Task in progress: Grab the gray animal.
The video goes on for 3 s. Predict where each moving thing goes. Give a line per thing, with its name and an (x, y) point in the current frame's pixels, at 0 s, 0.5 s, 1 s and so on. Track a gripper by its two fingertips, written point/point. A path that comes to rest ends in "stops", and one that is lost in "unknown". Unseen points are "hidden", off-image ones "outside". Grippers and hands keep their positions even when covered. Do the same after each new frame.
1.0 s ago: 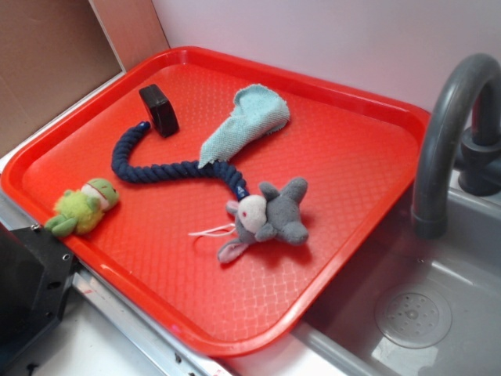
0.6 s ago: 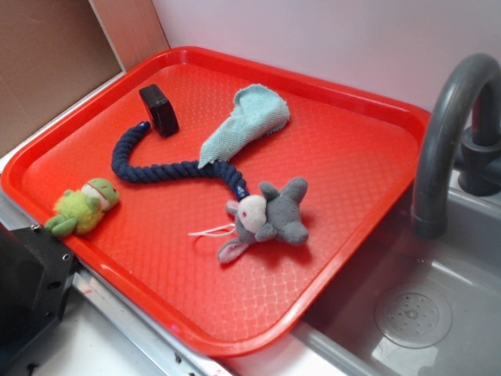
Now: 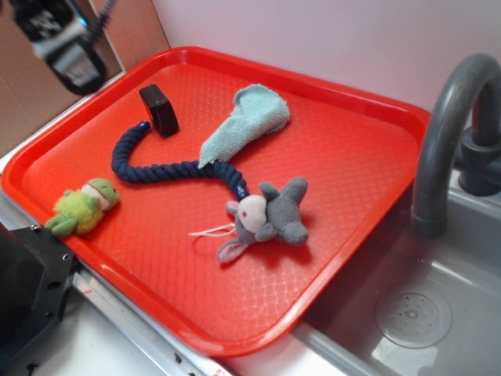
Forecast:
gray plush bunny: (265, 219) (265, 219) (265, 219) (265, 219) (271, 218) (247, 177) (224, 136)
robot's right gripper: (88, 48)/(102, 80) (202, 125)/(207, 165) (237, 185)/(241, 232) (244, 203)/(248, 251) (252, 206)/(254, 258) (261, 217)/(261, 254) (203, 139)/(216, 167)

